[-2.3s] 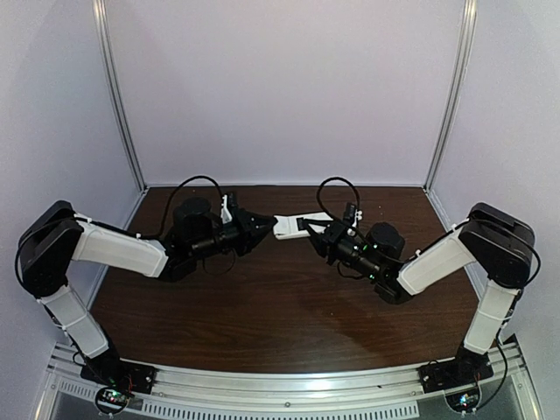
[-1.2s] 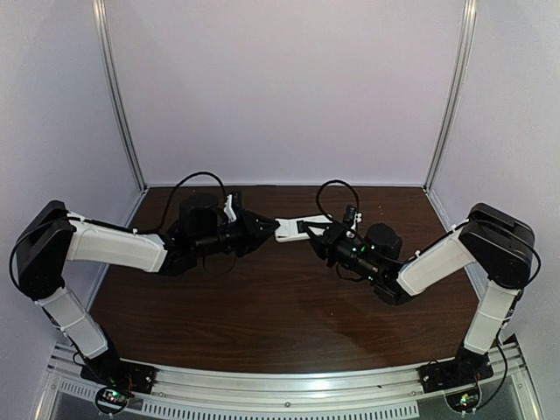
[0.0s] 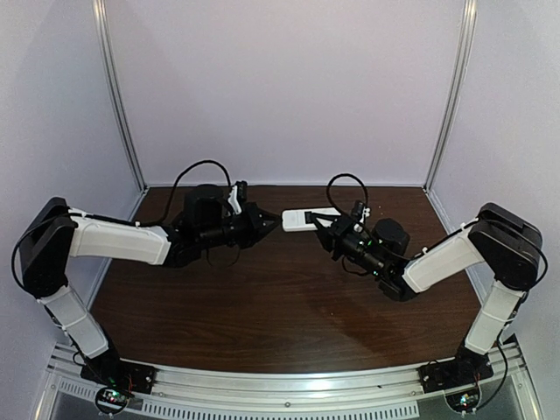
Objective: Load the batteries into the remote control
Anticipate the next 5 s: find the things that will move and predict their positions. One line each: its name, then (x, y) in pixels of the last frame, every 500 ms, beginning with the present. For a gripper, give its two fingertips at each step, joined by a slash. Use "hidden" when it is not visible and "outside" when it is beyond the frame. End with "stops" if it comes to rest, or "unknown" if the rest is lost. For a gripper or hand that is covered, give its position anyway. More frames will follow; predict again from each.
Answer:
white remote control: (312, 220) (316, 223) (320, 227) (317, 235) (309, 250) (309, 256) (309, 256) (307, 261) (317, 246) (324, 232) (325, 230)
left gripper: (282, 218)/(282, 220) (277, 207)/(278, 210) (273, 196)/(275, 199) (257, 197)/(267, 209) (263, 227)/(270, 261) (281, 241)/(281, 277) (290, 250)/(290, 276) (294, 243)/(294, 268) (283, 224)/(292, 259) (290, 221)/(305, 256) (306, 226)/(321, 252)
right gripper: (306, 216)/(312, 222) (310, 220)/(317, 226) (315, 224)/(321, 230) (313, 232)/(320, 238) (305, 247)/(313, 253) (304, 252)/(312, 258) (304, 251)/(312, 258) (302, 256)/(310, 263) (312, 241)/(320, 248) (319, 228)/(328, 235) (319, 227)/(328, 234)

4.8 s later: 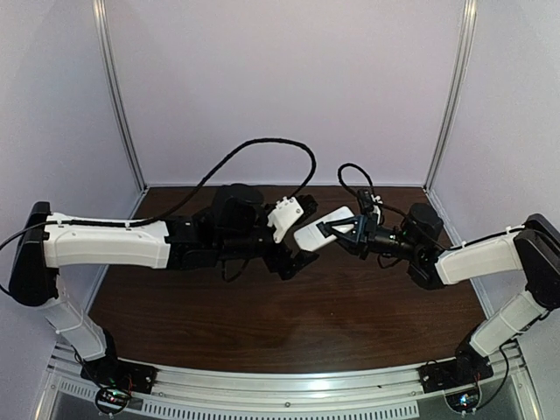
white remote control: (325, 228) (325, 232) (324, 232) (319, 230) (321, 224) (323, 219) (326, 218) (326, 220) (326, 222) (327, 228) (329, 259)
left gripper: (302, 225)/(318, 255) (313, 228)/(327, 245) (315, 230)/(325, 245) (310, 226)/(320, 243) (313, 221)/(321, 237) (315, 216)/(324, 232) (317, 211)/(325, 226) (310, 208)/(316, 218) (302, 204)/(307, 211) (285, 197)/(287, 202) (256, 206)/(258, 209)
right gripper: (319, 226)/(328, 233) (318, 231)/(327, 237) (322, 227)/(331, 234) (347, 201)/(351, 212) (351, 210)/(352, 211) (331, 220)/(330, 231) (329, 208)/(331, 223) (329, 209)/(333, 223) (329, 210)/(334, 224) (326, 215)/(334, 226) (320, 248)/(333, 251)

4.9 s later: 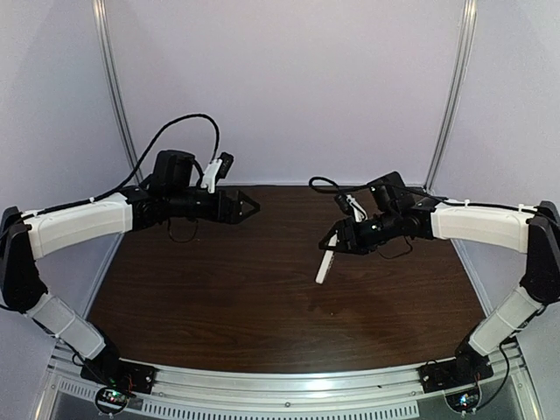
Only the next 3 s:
white remote control: (329, 256) (331, 279) (331, 284) stops
left gripper: (258, 206)/(260, 209) (242, 207)/(244, 210) (234, 211)/(236, 213) (230, 212)/(232, 214) (228, 212)/(230, 214) (230, 211)/(231, 214) (231, 204)/(233, 207)
right gripper: (320, 245)/(333, 248) (320, 272)/(333, 270) (319, 281)/(331, 276) (315, 288)/(326, 280) (308, 290)/(324, 277) (304, 281)/(316, 269) (335, 237)/(340, 231)

